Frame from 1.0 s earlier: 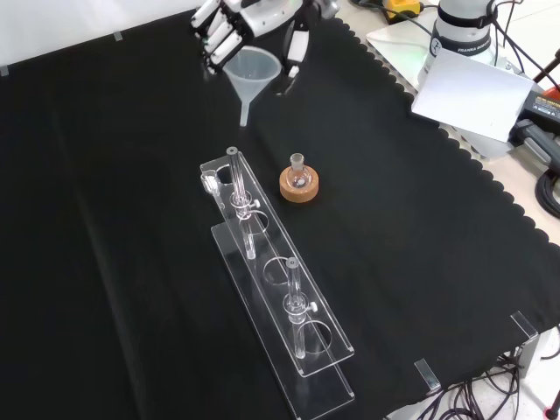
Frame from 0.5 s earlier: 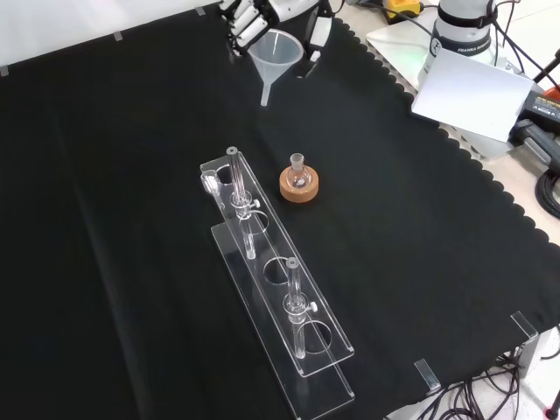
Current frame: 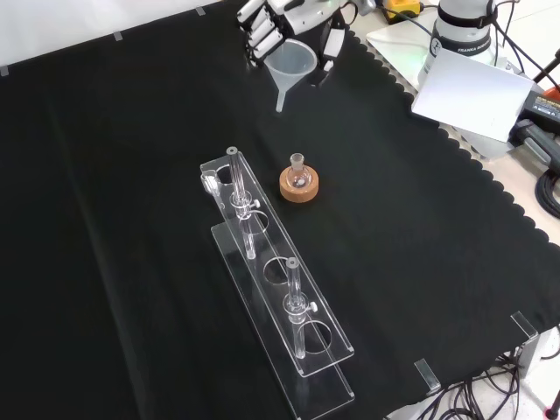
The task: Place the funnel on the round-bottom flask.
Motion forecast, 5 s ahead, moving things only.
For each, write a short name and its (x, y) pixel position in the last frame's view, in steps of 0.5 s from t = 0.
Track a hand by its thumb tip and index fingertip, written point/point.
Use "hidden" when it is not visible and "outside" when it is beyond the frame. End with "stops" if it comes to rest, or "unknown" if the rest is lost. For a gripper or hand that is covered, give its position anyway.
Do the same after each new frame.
translucent plastic funnel: (289, 68) (296, 85) (303, 99) (307, 111) (305, 117) (303, 118) (303, 124) (302, 128) (301, 131) (300, 135) (302, 136)
white five-fingered robot hand: (316, 83)/(251, 68) (321, 99)/(261, 87) (326, 113)/(269, 103) (330, 124)/(274, 116) (328, 129)/(273, 120) (326, 131)/(270, 121) (326, 136)/(270, 127) (326, 140)/(270, 131) (326, 144)/(269, 136) (323, 147)/(269, 139) (325, 149)/(270, 143)

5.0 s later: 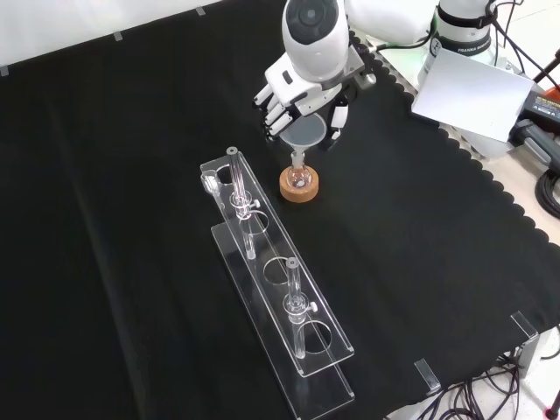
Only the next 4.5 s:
white five-fingered robot hand: (325, 149)/(270, 143) (325, 151)/(270, 144) (326, 156)/(271, 150) (326, 160)/(270, 154) (322, 157)/(268, 152) (320, 155)/(265, 150) (319, 154)/(263, 148) (323, 151)/(260, 143) (328, 147)/(258, 136) (333, 143)/(255, 130)

